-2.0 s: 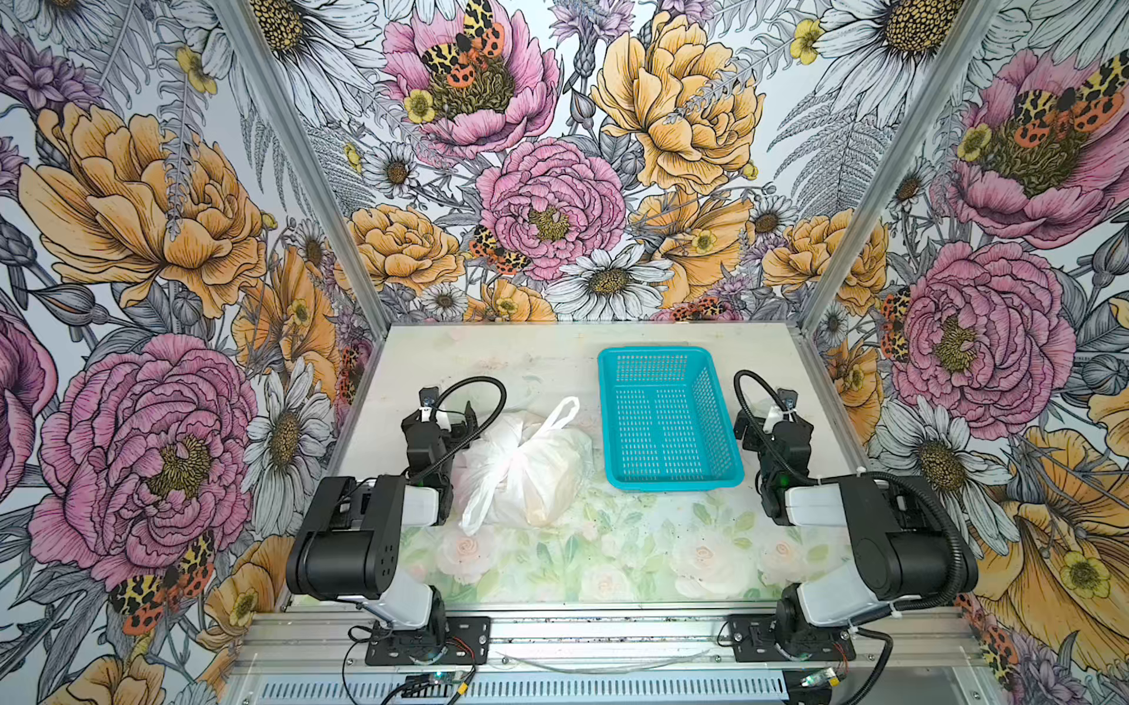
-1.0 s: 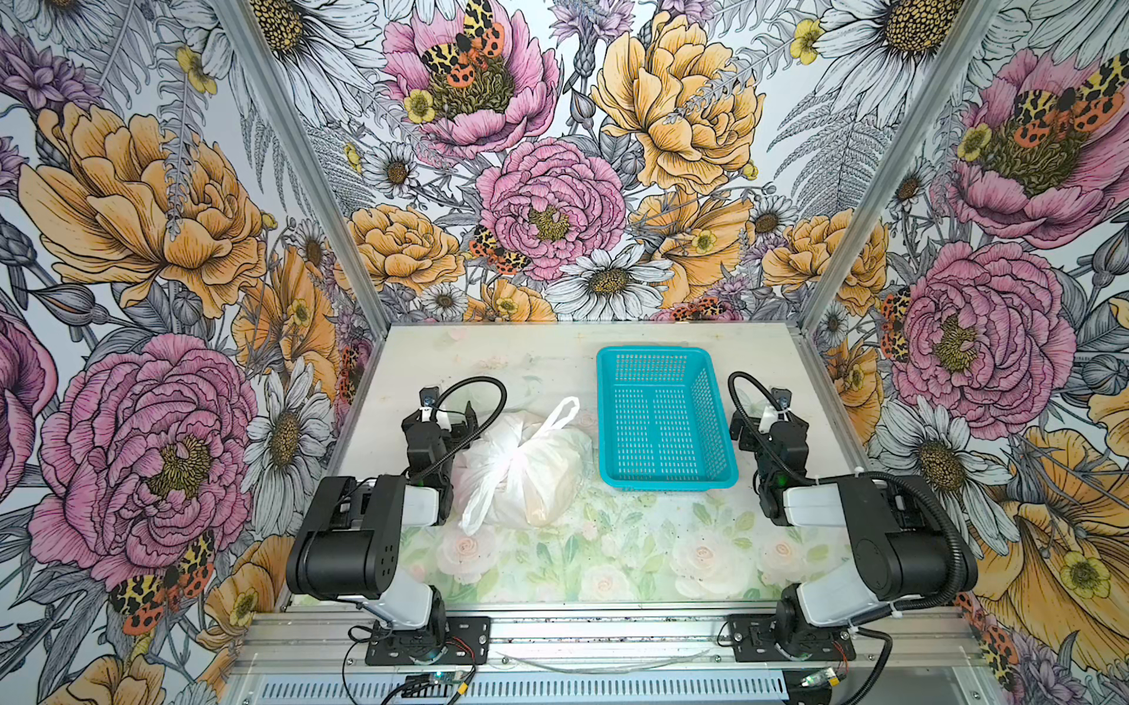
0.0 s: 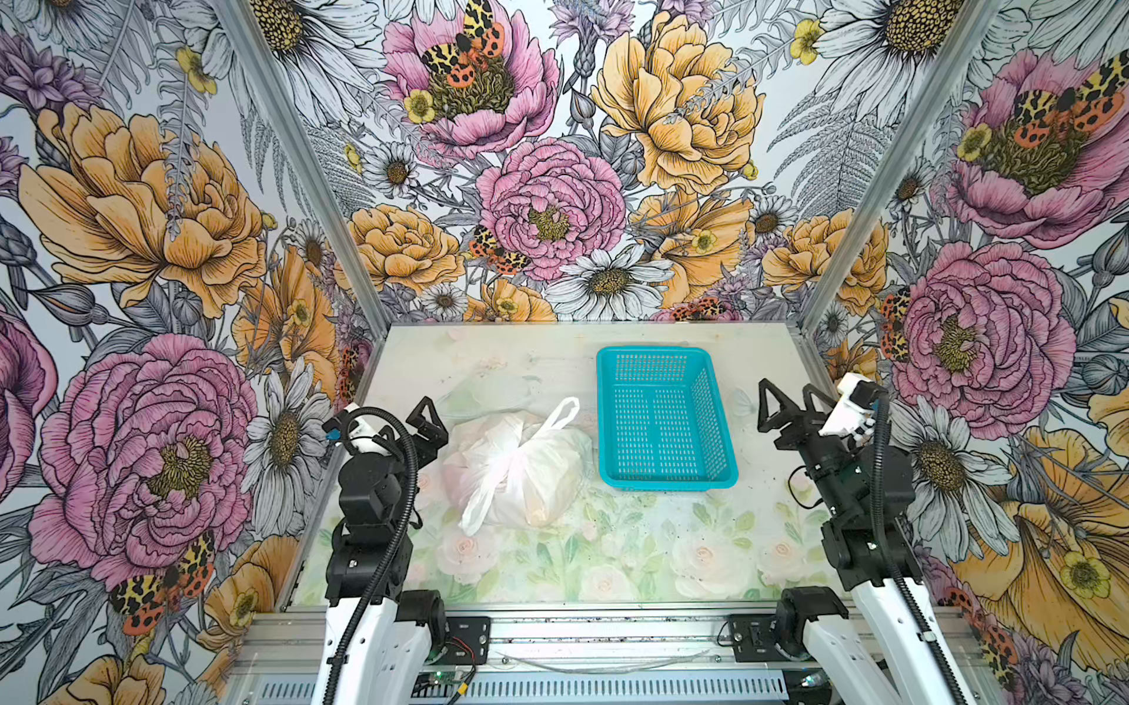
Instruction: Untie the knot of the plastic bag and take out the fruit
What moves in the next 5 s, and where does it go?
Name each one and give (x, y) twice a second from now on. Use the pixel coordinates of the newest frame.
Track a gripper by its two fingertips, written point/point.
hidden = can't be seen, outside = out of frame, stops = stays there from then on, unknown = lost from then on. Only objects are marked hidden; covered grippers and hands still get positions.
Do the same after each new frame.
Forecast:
robot's left gripper: (391, 427)/(429, 401) (406, 471)/(439, 442) (409, 476)/(442, 447) (457, 457)/(498, 443) (479, 446)/(521, 435) (502, 434)/(503, 434) (451, 437)/(451, 437) (446, 442)/(446, 442) (441, 447)/(442, 447) (423, 452)/(454, 434) (440, 451)/(477, 436)
robot's right gripper: (760, 381)/(801, 386) (570, 438)/(604, 413) (522, 462)/(551, 437) (536, 453)/(537, 453) (538, 455)/(539, 454) (549, 458)/(550, 458) (583, 447)/(584, 446) (603, 450)/(604, 449) (614, 447)/(630, 439) (564, 419)/(600, 396) (564, 434)/(565, 434)

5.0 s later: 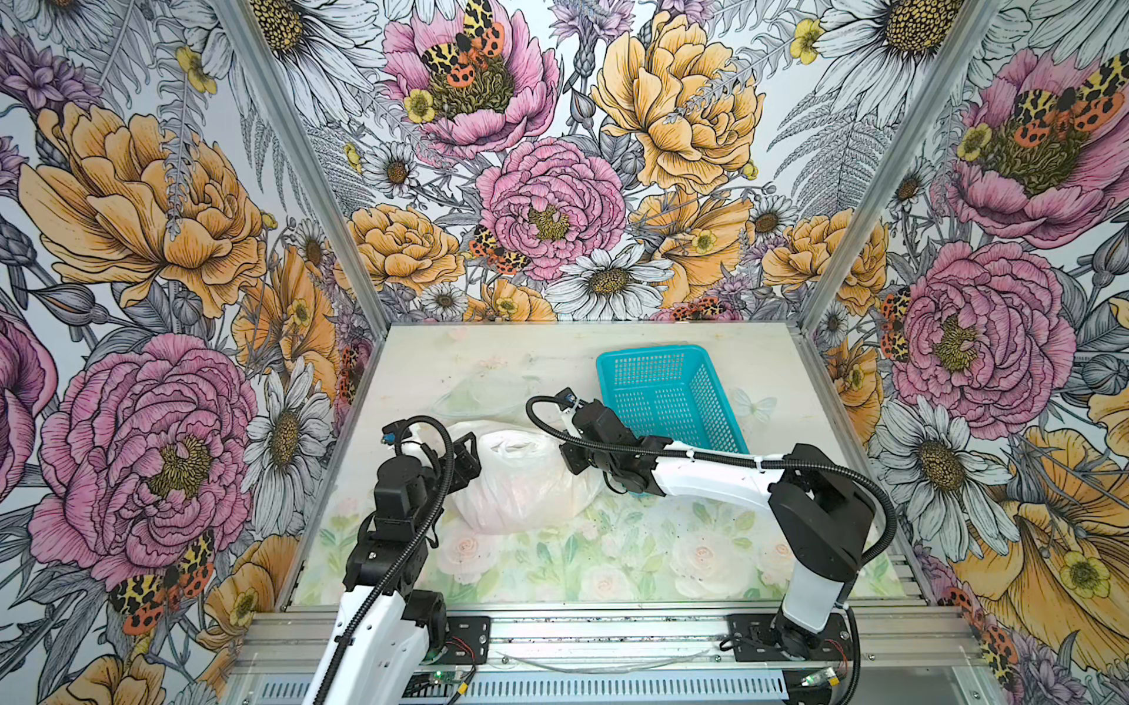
white plastic bag: (522, 478) (526, 479) (529, 479) (533, 478) (542, 479) (550, 481) stops
robot's left gripper: (437, 452)/(473, 437) (460, 436)/(507, 429) (478, 443)/(497, 440) (479, 437)/(480, 437) (459, 446)/(459, 446) (452, 446)/(453, 446) (456, 448)/(478, 440) (483, 438)/(530, 438) (509, 430)/(555, 437) (527, 430)/(573, 443) (535, 448)/(579, 465)
robot's right gripper: (564, 435)/(565, 434) (573, 437)/(575, 436) (576, 441)/(576, 440) (593, 448)/(594, 447) (619, 449)/(619, 448) (635, 449)/(638, 449) (618, 446)/(636, 438) (611, 443)/(621, 438) stops

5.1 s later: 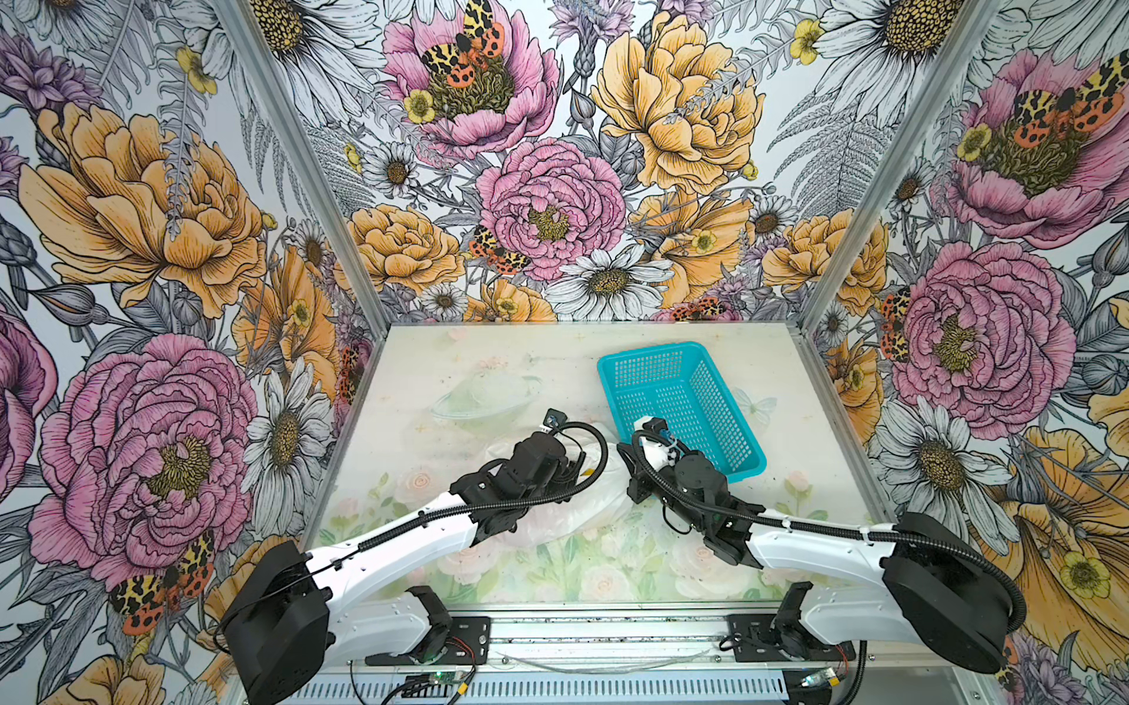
white plastic bag: (558, 483) (556, 478) (554, 474) (553, 474) (544, 459) (526, 423) (515, 409) stops
robot's left gripper: (541, 452)/(576, 466) (530, 433)/(547, 436) (519, 433)/(520, 433) (519, 433)/(520, 433) (498, 425)/(499, 425) (461, 334)/(462, 334) (451, 428)/(463, 424) (398, 358)/(447, 346) (537, 352)/(557, 370) (504, 388)/(527, 407) (508, 394)/(528, 411)
robot's right gripper: (619, 446)/(620, 446) (620, 445)/(621, 445) (613, 450)/(622, 445) (576, 431)/(601, 410) (585, 404)/(586, 404) (587, 331)/(588, 331) (599, 365)/(600, 365) (604, 383)/(605, 383) stops

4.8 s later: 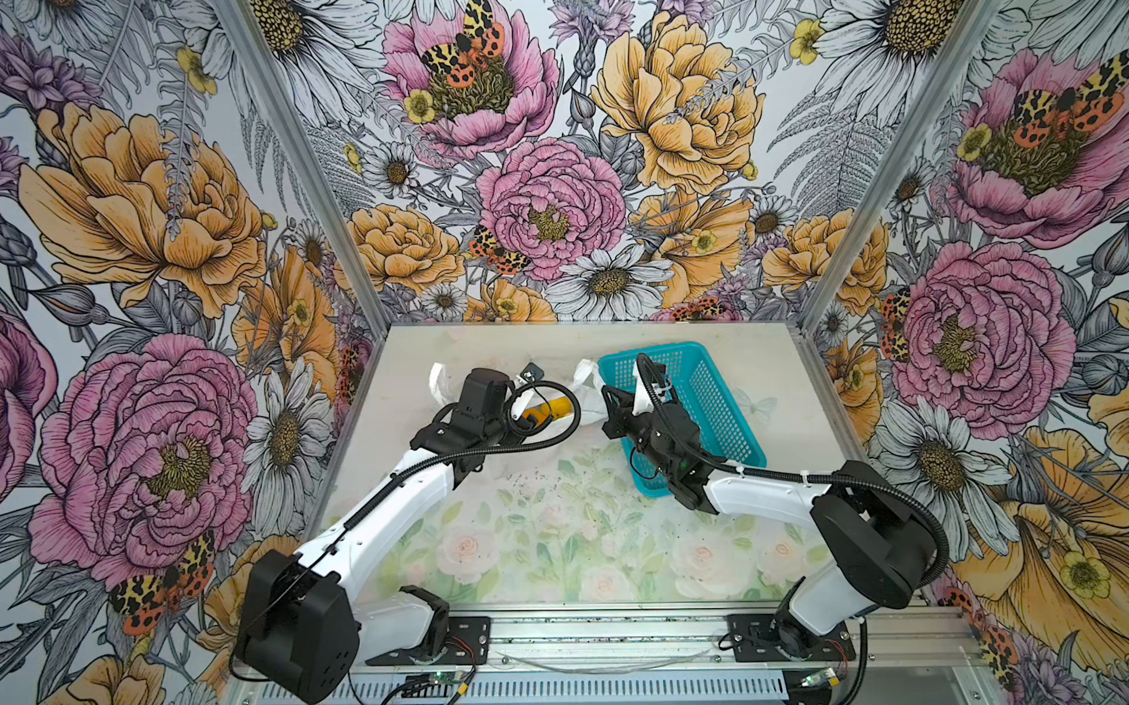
orange fruit: hidden hidden (509, 440) (520, 444) (520, 444) (520, 444) (520, 446) (520, 442) (529, 444) stops
yellow fruit: (559, 407) (556, 405) (547, 401) (528, 392) (529, 395) (531, 398) (531, 398) (566, 411) (575, 416) stops
robot's left gripper: (507, 398)/(530, 417) (517, 366)/(518, 367) (516, 315)/(516, 316) (523, 312)/(524, 312) (521, 325)/(522, 326) (537, 324)/(538, 324) (539, 321)/(539, 321) (514, 348)/(535, 367) (511, 322)/(532, 338) (519, 331)/(551, 355) (527, 345)/(527, 345)
robot's right gripper: (604, 388)/(604, 388) (603, 391)/(604, 391) (599, 401)/(628, 390) (662, 331)/(690, 325) (709, 367)/(727, 359) (585, 423)/(608, 387) (557, 423)/(571, 405) (602, 397)/(603, 396) stops

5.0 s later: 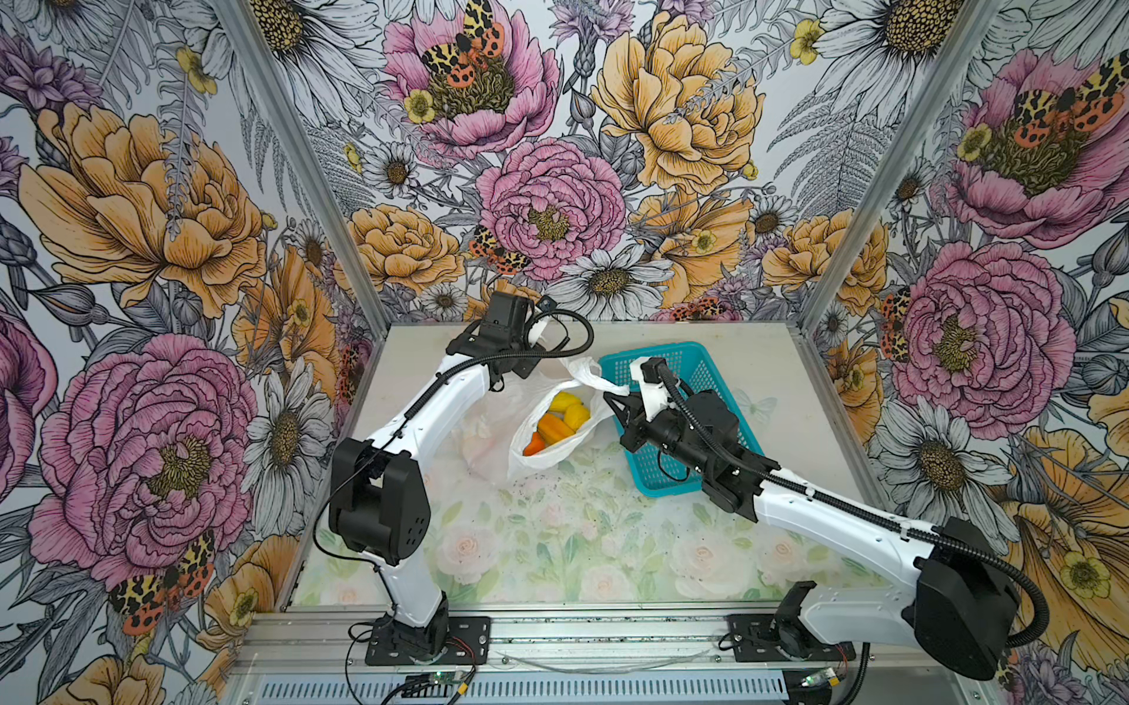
white plastic bag: (533, 421) (538, 417) (542, 413) (545, 411) (550, 409) (554, 405) (552, 409) (553, 409) (556, 410) (551, 409) (531, 418)
green fruit: hidden hidden hidden (556, 456) (536, 441) (543, 444) (543, 444) (542, 444) (545, 451) (542, 450) (532, 463)
orange fruit: (533, 444) hidden hidden hidden (545, 409) (540, 412) (539, 413) (538, 414) hidden hidden hidden
robot's left gripper: (527, 345)/(527, 345) (537, 310)/(537, 311) (538, 401)/(539, 401) (550, 400)/(551, 400) (538, 391)/(538, 391) (525, 381)/(525, 381) (513, 396)/(513, 395) (524, 400)/(524, 400) (535, 396)/(536, 396) (524, 390)/(525, 389) (463, 426)/(464, 426)
robot's right gripper: (606, 394)/(606, 393) (599, 398)/(611, 392) (589, 441)/(617, 412) (610, 415)/(611, 414) (622, 407)/(628, 404) (627, 425)/(652, 410) (556, 494)/(572, 474) (550, 468)/(570, 450) (546, 460)/(574, 439) (527, 447)/(553, 429) (528, 458)/(544, 443)

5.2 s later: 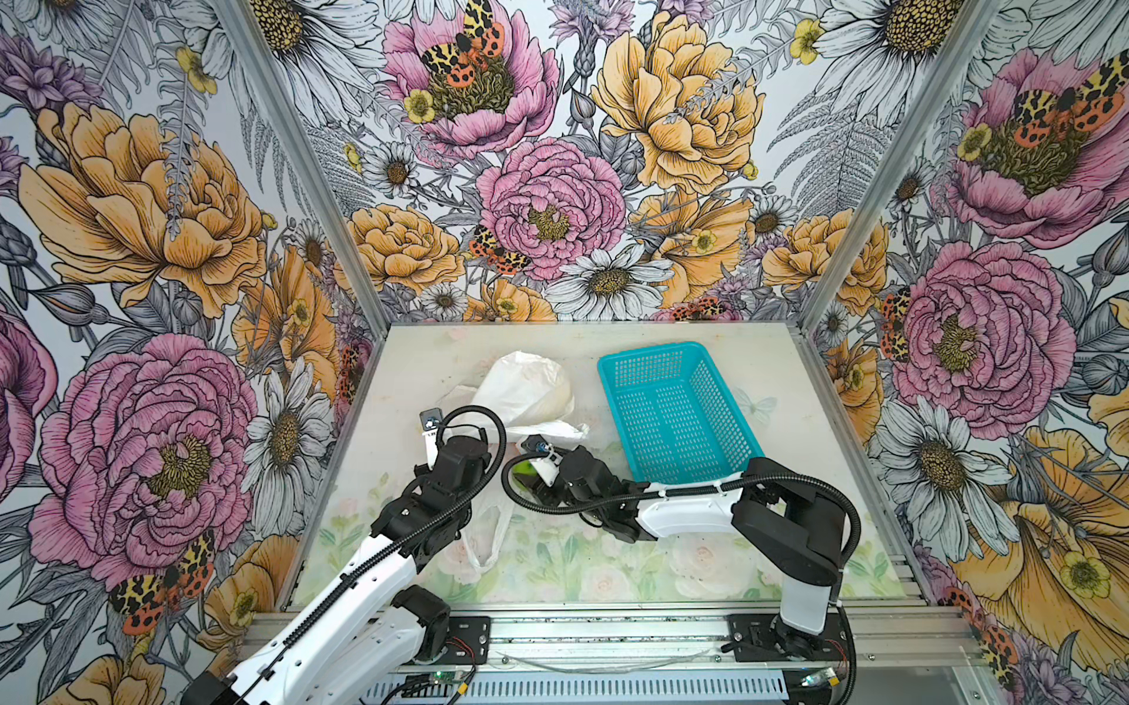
white plastic bag: (519, 425) (526, 418) (537, 425) (538, 426) (540, 427) stops
green fruit: (526, 472) (522, 476) (547, 476) hidden hidden hidden hidden (637, 400) stops
robot's left gripper: (453, 448)/(453, 448) (475, 410)/(475, 410) (508, 421)/(508, 421) (510, 419)/(510, 419) (507, 416)/(507, 416) (503, 412)/(504, 412) (511, 412)/(511, 412) (512, 416)/(512, 416) stops
robot's right gripper: (517, 473)/(532, 455) (514, 480)/(527, 459) (547, 484)/(559, 458) (668, 406)/(690, 398) (652, 386)/(673, 384) (643, 383)/(662, 382) (621, 389)/(652, 386) (639, 355)/(677, 353) (657, 375)/(692, 368) (586, 463)/(602, 435) (538, 489)/(547, 459)

